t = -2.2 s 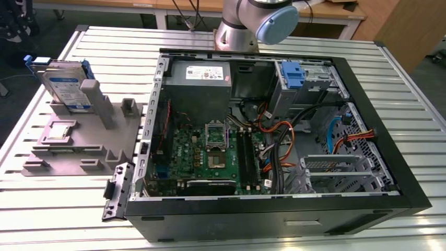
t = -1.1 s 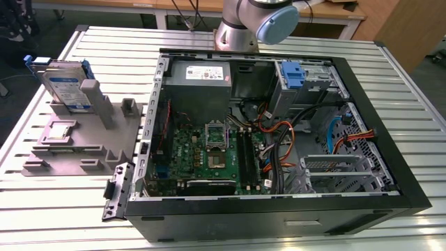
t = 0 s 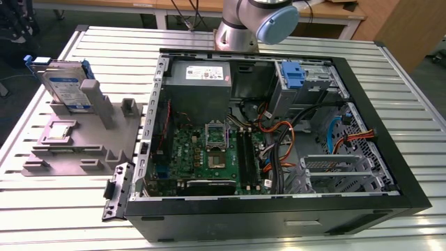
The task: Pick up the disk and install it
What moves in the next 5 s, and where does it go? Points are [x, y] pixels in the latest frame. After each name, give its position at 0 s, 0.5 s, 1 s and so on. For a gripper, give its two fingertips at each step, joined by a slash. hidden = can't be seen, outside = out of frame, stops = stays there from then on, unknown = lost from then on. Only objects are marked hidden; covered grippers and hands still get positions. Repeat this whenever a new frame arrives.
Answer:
black robot gripper: [25, 60]/[37, 35] [28, 64]/[39, 40] [31, 68]/[42, 46] [34, 72]/[45, 52] [36, 73]/[47, 53] [38, 74]/[48, 55] [40, 75]/[49, 57] stops

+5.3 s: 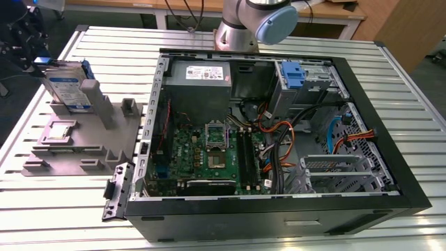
black robot gripper: [43, 77]/[52, 60] [44, 79]/[53, 61] [45, 80]/[54, 63] [46, 81]/[55, 64] [47, 82]/[56, 66] [47, 82]/[56, 66] [48, 82]/[56, 67] [49, 82]/[56, 68] [50, 82]/[56, 69] stops

